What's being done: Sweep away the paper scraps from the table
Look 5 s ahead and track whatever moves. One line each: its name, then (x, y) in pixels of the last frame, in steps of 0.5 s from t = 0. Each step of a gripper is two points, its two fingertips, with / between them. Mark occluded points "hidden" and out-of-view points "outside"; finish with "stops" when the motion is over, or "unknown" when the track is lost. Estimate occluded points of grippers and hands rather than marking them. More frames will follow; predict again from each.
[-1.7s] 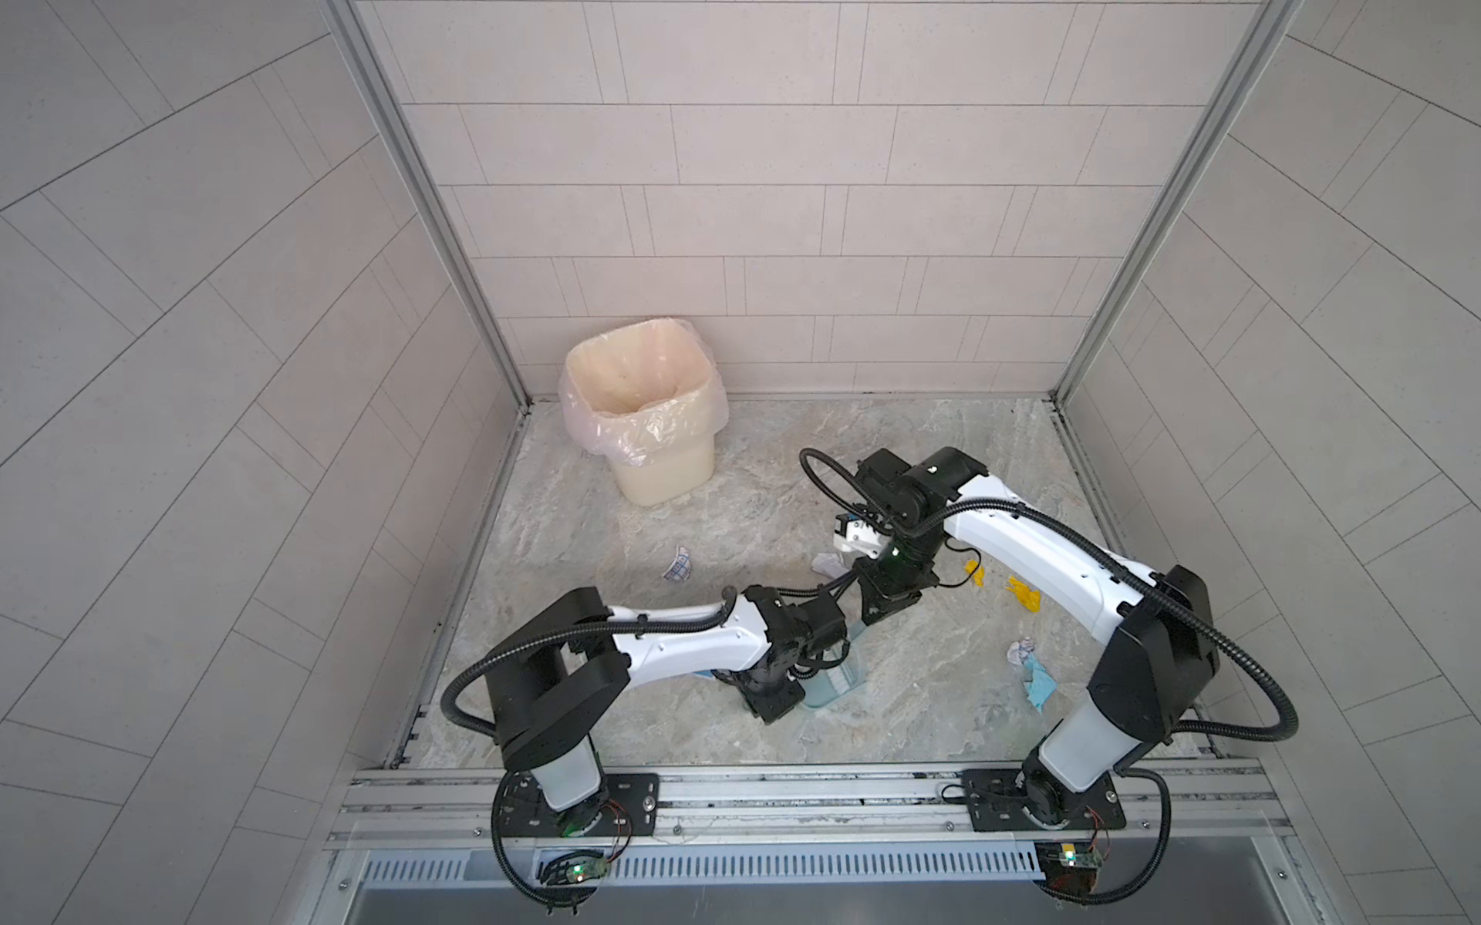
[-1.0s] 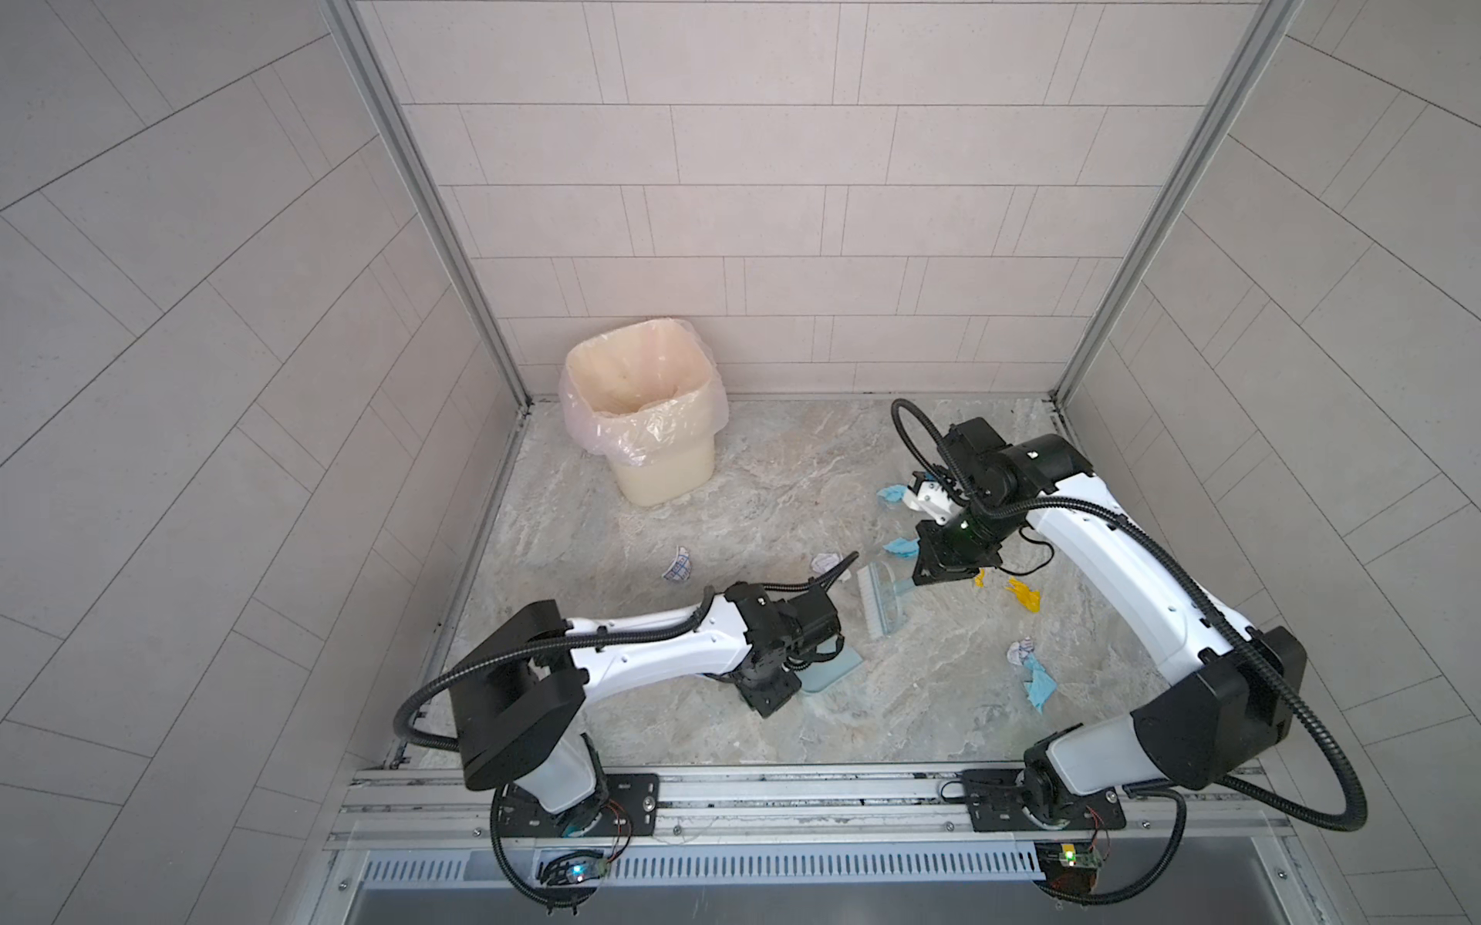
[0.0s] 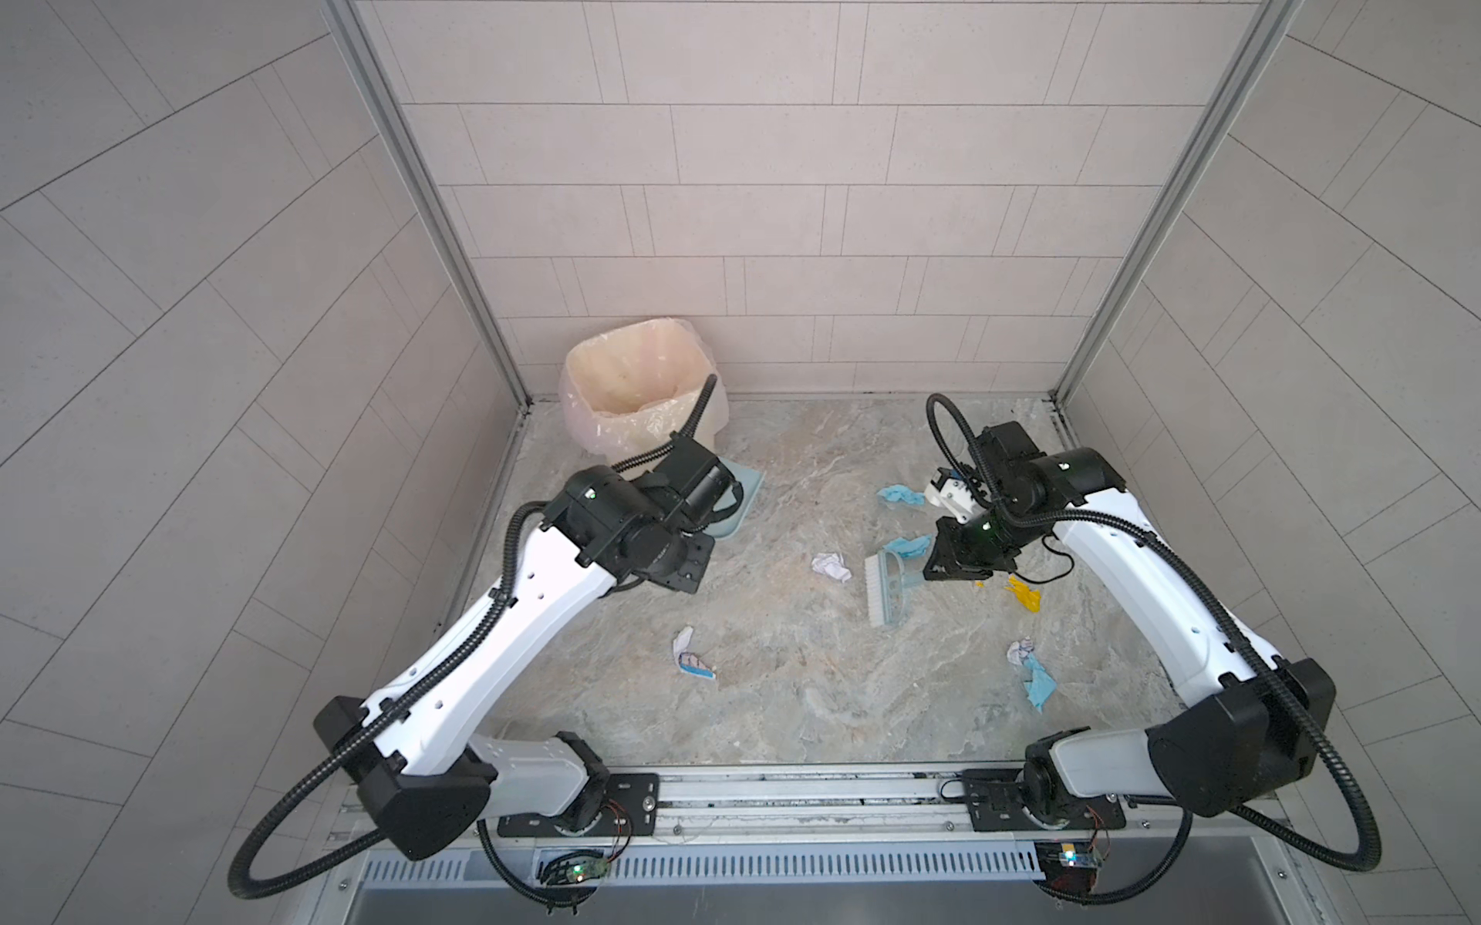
pale teal dustpan: (717, 497) hidden hidden hidden (581, 338) (597, 340) (618, 340) (620, 343) (632, 325) (776, 412) (875, 551)
pale teal hand brush: (891, 585) (890, 587) (889, 589) (889, 592) (891, 596) (891, 599) (891, 601) (892, 601) (912, 601) (1019, 605) (1077, 628)
left gripper: (687, 530)/(678, 520) (653, 474)/(642, 467) (618, 418)/(607, 414) (595, 386)/(585, 381) (584, 380)/(579, 371) (587, 383)/(582, 374) (602, 379)/(597, 370) (604, 376)/(599, 367) (614, 366)/(609, 357) (761, 447)/(754, 438) (845, 571)/(839, 561)
right gripper: (923, 571)/(928, 580) (923, 573)/(928, 582) (923, 575)/(928, 584) (923, 576)/(928, 586) (923, 578)/(928, 587) (923, 580)/(928, 589) (923, 583)/(928, 592) (924, 583)/(929, 592) (940, 583)/(945, 592) (1021, 590)/(1031, 594) (1068, 613)/(1079, 616)

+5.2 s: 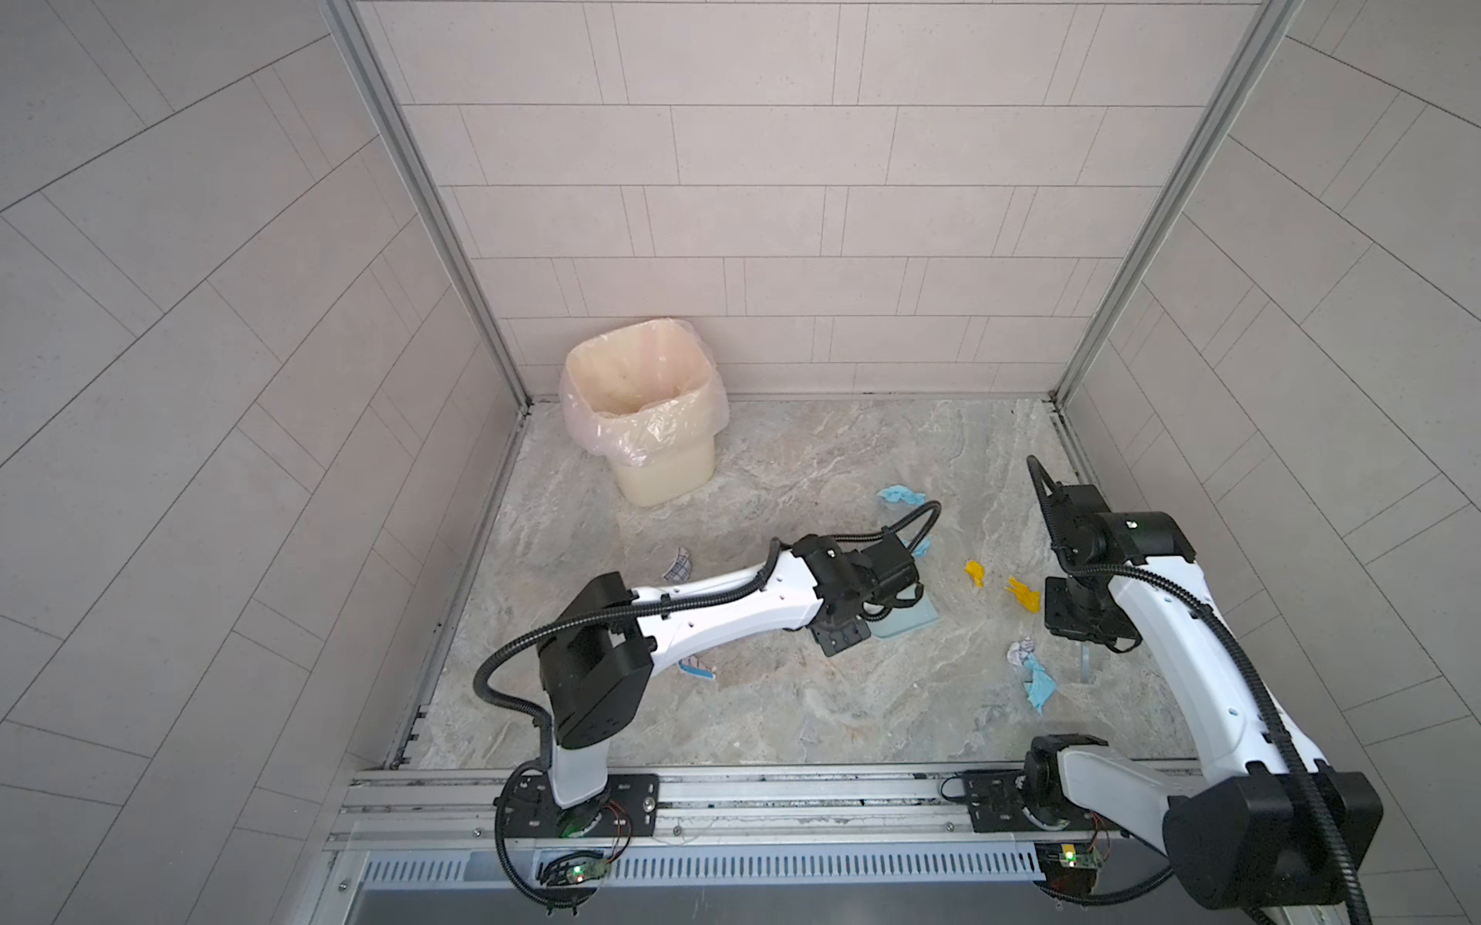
pale teal dustpan: (891, 604) (891, 617) (883, 625) (883, 628) (872, 644) (865, 658) (860, 672) (861, 681) (871, 677) stops
pale teal hand brush: (1081, 634) (1062, 650) (1039, 650) (1048, 645) (1015, 649) (994, 645) (980, 637) (969, 632) (953, 636) (948, 633) (934, 635)
blue paper scrap: (1039, 682) (1034, 680) (1009, 672) (1001, 671) (987, 669) (969, 666) (948, 662) (933, 659) (928, 662) (920, 664) (909, 671)
white printed paper scrap: (1018, 652) (1018, 652) (1005, 650) (996, 647) (980, 646) (961, 643) (938, 639) (921, 636) (920, 639) (916, 641) (904, 649)
left gripper: (854, 615)/(849, 604) (854, 629)/(849, 617) (846, 635)/(842, 623) (846, 637)/(842, 625) (835, 649)/(832, 638) (828, 662)/(825, 650) (823, 673)/(821, 662) (824, 680)/(822, 669) (832, 673)/(831, 662) stops
right gripper: (1071, 620)/(1083, 622) (1058, 629)/(1069, 631) (1040, 631)/(1052, 633) (1046, 629)/(1058, 632) (1013, 632)/(1024, 635) (991, 629)/(1003, 631) (977, 623)/(989, 623) (966, 617)/(978, 617) (955, 620)/(965, 623) (953, 617)/(962, 621) (940, 617)/(950, 623)

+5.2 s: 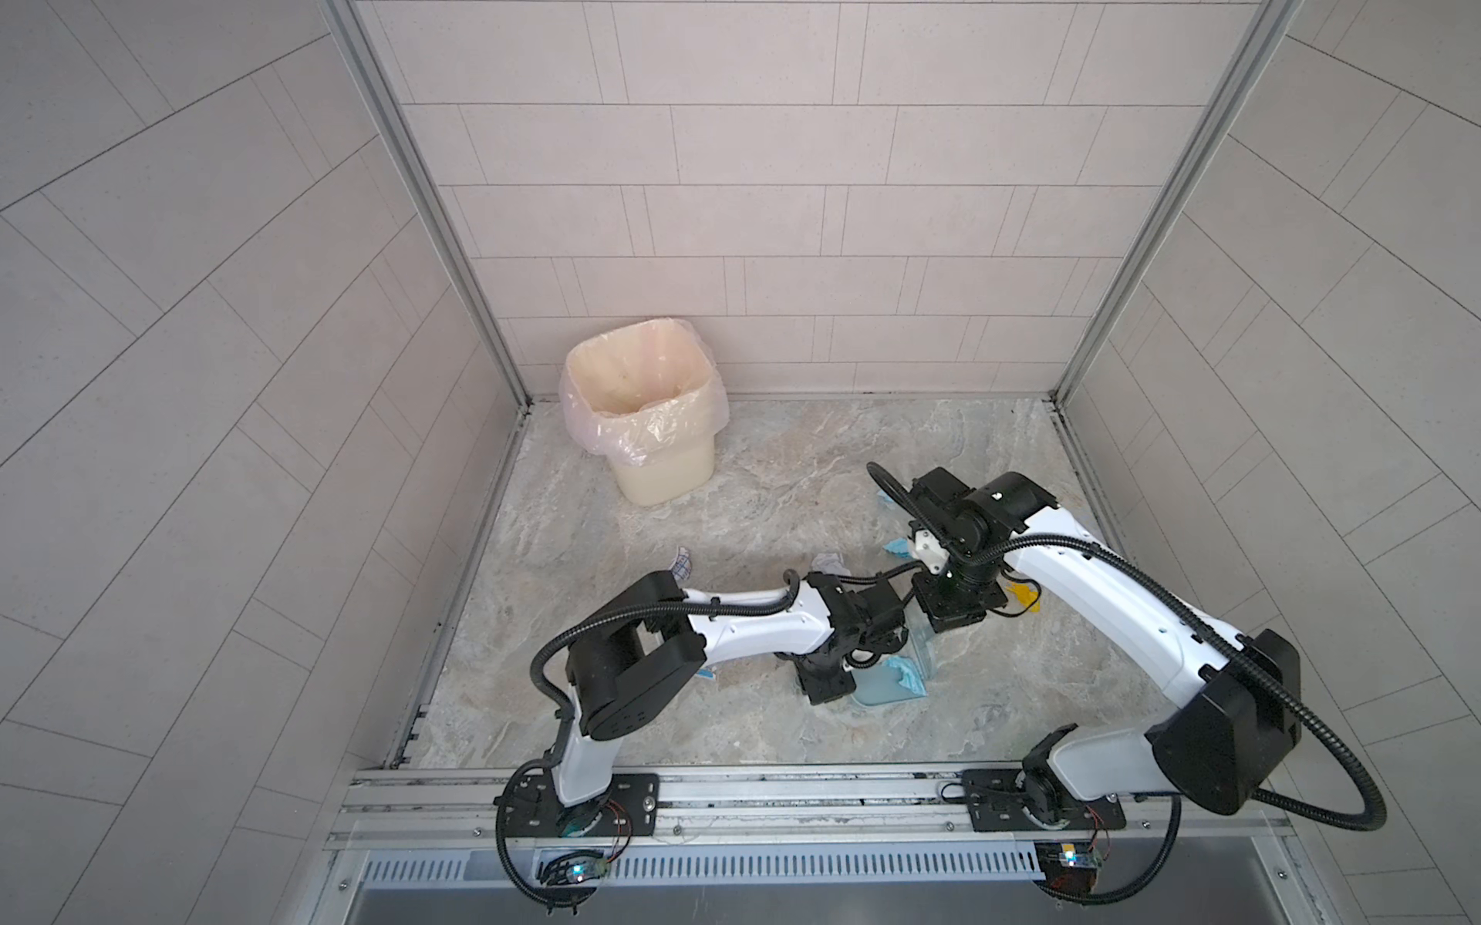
pale teal dustpan: (877, 673) (870, 673) (865, 661) (836, 570) (763, 470) (665, 418) (613, 393) hidden (583, 340) (609, 347) (616, 349)
pale teal hand brush: (923, 638) (942, 622) (963, 615) (947, 617) (931, 618) (923, 619) (921, 631) (921, 641) (923, 650) stops
blue paper scrap: (905, 675) (891, 680) (889, 664) (857, 575) (786, 477) (688, 425) (634, 400) hidden hidden hidden hidden
left gripper: (838, 671)/(838, 659) (833, 673)/(831, 661) (828, 666)/(826, 654) (797, 593)/(790, 582) (730, 503)/(720, 494) (642, 452)/(631, 445) (595, 421)/(584, 417) (588, 386)/(576, 384) (578, 382)/(574, 372) (592, 388)/(588, 379) (600, 378)/(595, 369)
right gripper: (930, 620)/(940, 627) (951, 608)/(960, 615) (974, 601)/(981, 610) (967, 606)/(971, 616) (955, 609)/(959, 618) (950, 610)/(952, 619) (949, 619)/(951, 629) (949, 629)/(953, 638) stops

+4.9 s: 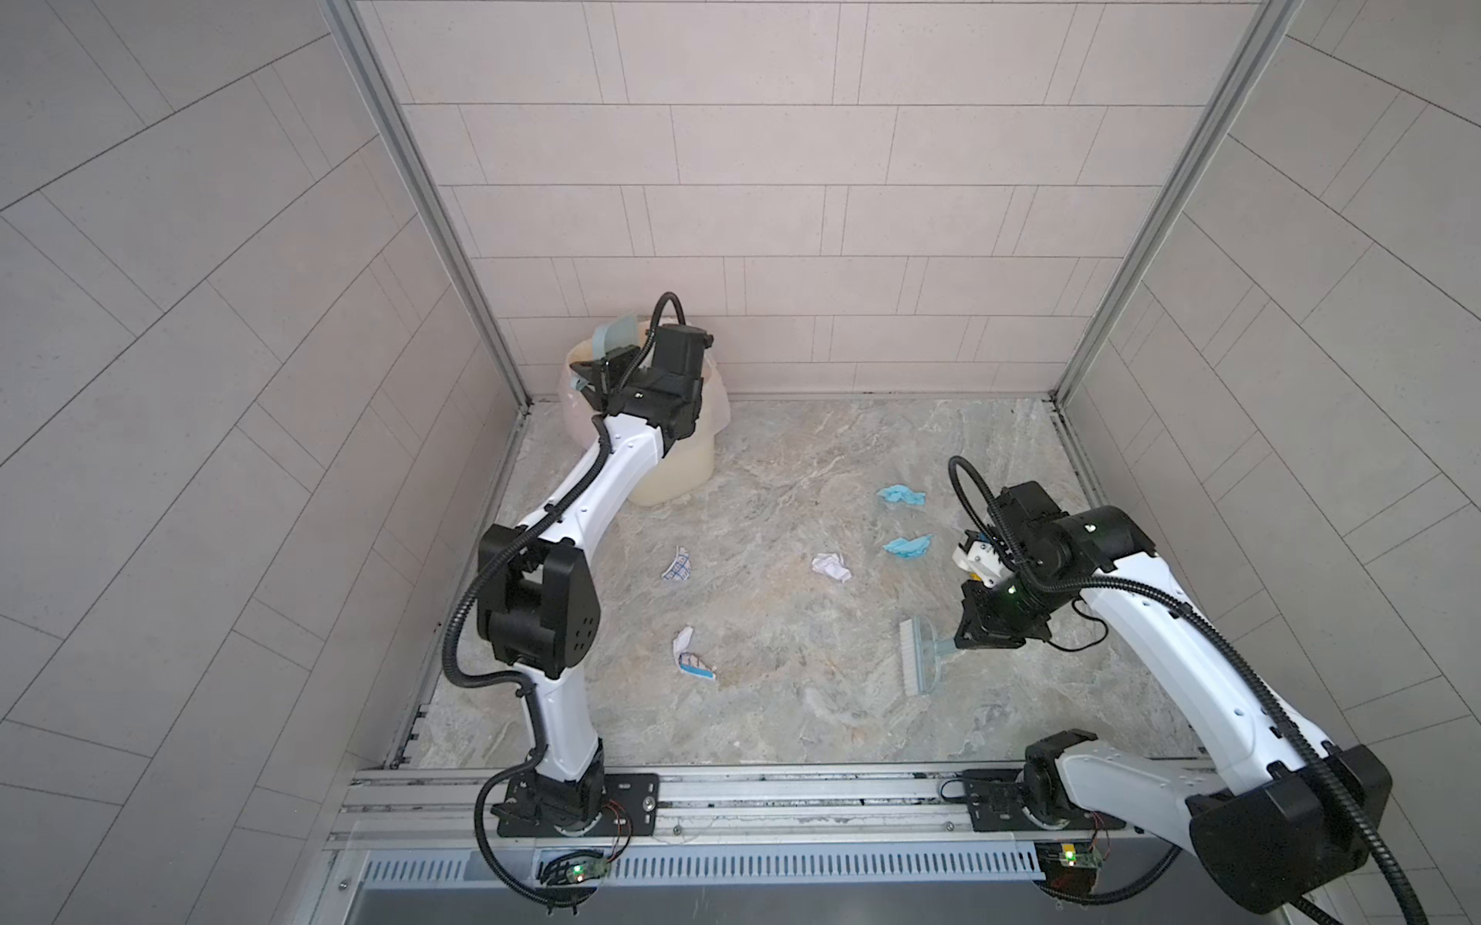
pale teal dustpan: (616, 349) (618, 347) (616, 338) (627, 322) (714, 379) (785, 468) (828, 555) (848, 603) (848, 618) stops
pale teal hand brush: (923, 652) (923, 657) (923, 657) (927, 651) (937, 644) (959, 636) (1019, 604) (1055, 572) (1037, 569) (1009, 578) (985, 588)
large yellow paper scrap: hidden hidden hidden hidden hidden hidden (1023, 594) (1023, 594) (1012, 597) (993, 601) (971, 607)
left gripper: (599, 379)/(595, 370) (602, 375)/(597, 365) (597, 370)/(592, 361) (609, 366)/(602, 357) (690, 418)/(681, 409) (752, 497)/(744, 487) (789, 574)/(784, 564) (809, 618)/(804, 607) (808, 631)/(804, 619) stops
right gripper: (953, 638)/(958, 647) (956, 643)/(960, 652) (956, 643)/(960, 652) (958, 639)/(962, 648) (967, 635)/(970, 645) (987, 629)/(989, 638) (1027, 594)/(1034, 599) (1046, 559)/(1057, 559) (1027, 556)/(1039, 554) (1001, 563)/(1012, 561) (980, 571)/(991, 569)

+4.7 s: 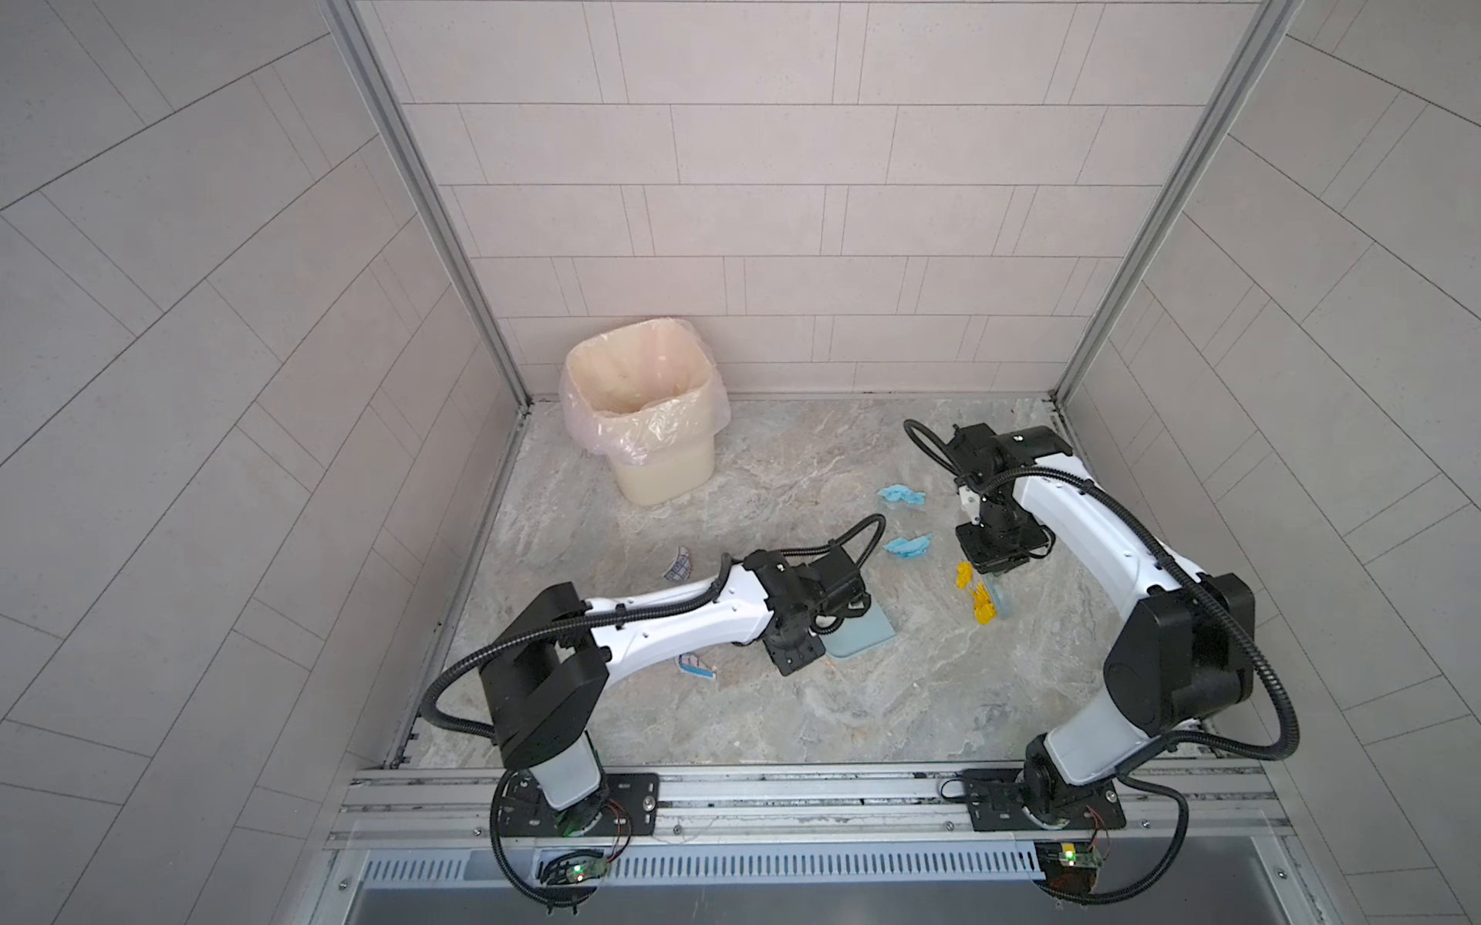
pale teal dustpan: (849, 624) (849, 632) (849, 640) (854, 647) (866, 650) (872, 650) (870, 650) (870, 645) (861, 599) (800, 527) (706, 453)
pale teal hand brush: (995, 583) (976, 593) (958, 602) (950, 608) (960, 606) (944, 612) (913, 632) (937, 624) (944, 627) (933, 622) (930, 620)
large yellow paper scrap: (984, 604) (960, 611) (937, 618) (923, 622) (923, 622) (920, 623) (875, 644) (870, 643) (861, 599) (796, 532) (706, 462)
left gripper: (810, 636)/(805, 624) (811, 642)/(806, 631) (812, 648)/(807, 637) (817, 651)/(813, 640) (828, 650)/(826, 638) (833, 647)/(833, 636) (833, 647)/(833, 636) (833, 645)/(831, 634) (821, 613)/(817, 601) (763, 553)/(756, 541) (678, 486)/(669, 476)
right gripper: (988, 567)/(1000, 564) (972, 575)/(984, 574) (956, 584)/(968, 584) (950, 588)/(961, 588) (958, 585)/(970, 585) (950, 593)/(959, 598) (928, 612)/(935, 618) (958, 606)/(965, 615) stops

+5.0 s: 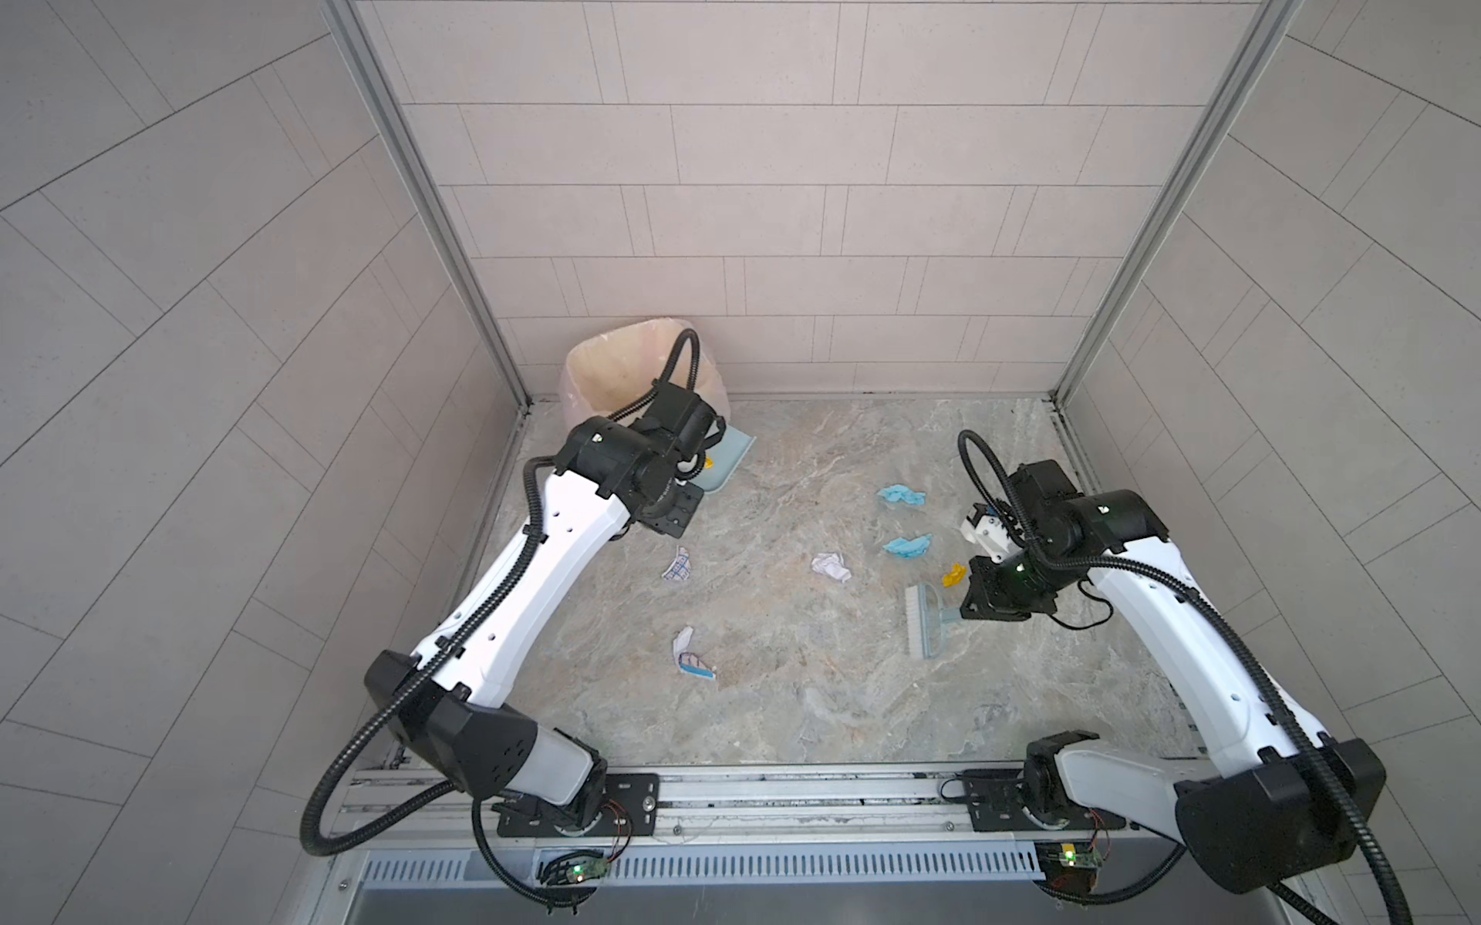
pale teal dustpan: (706, 453) (623, 408) (574, 382) hidden (602, 338) (608, 338) (614, 338) (682, 347) (773, 484) (802, 573) (811, 604)
pale teal hand brush: (930, 620) (926, 620) (923, 622) (923, 625) (924, 627) (925, 629) (925, 631) (950, 592) (996, 557) (1001, 556) (983, 567)
large yellow paper scrap: (706, 462) (629, 426) (583, 405) hidden hidden hidden hidden hidden hidden hidden hidden
left gripper: (678, 486)/(669, 476) (606, 444)/(595, 437) (568, 406)/(556, 402) (581, 385)/(572, 380) (589, 382)/(585, 373) (593, 378)/(588, 368) (596, 373)/(592, 364) (671, 387)/(665, 378) (753, 511)/(746, 502) (774, 595)/(767, 586) (779, 623)/(772, 614)
right gripper: (960, 610)/(963, 620) (957, 609)/(960, 618) (956, 609)/(959, 618) (956, 611)/(960, 621) (956, 613)/(960, 622) (956, 614)/(960, 623) (956, 615)/(960, 624) (974, 582)/(979, 591) (997, 548)/(1008, 549) (991, 543)/(1002, 541) (971, 553)/(983, 549)

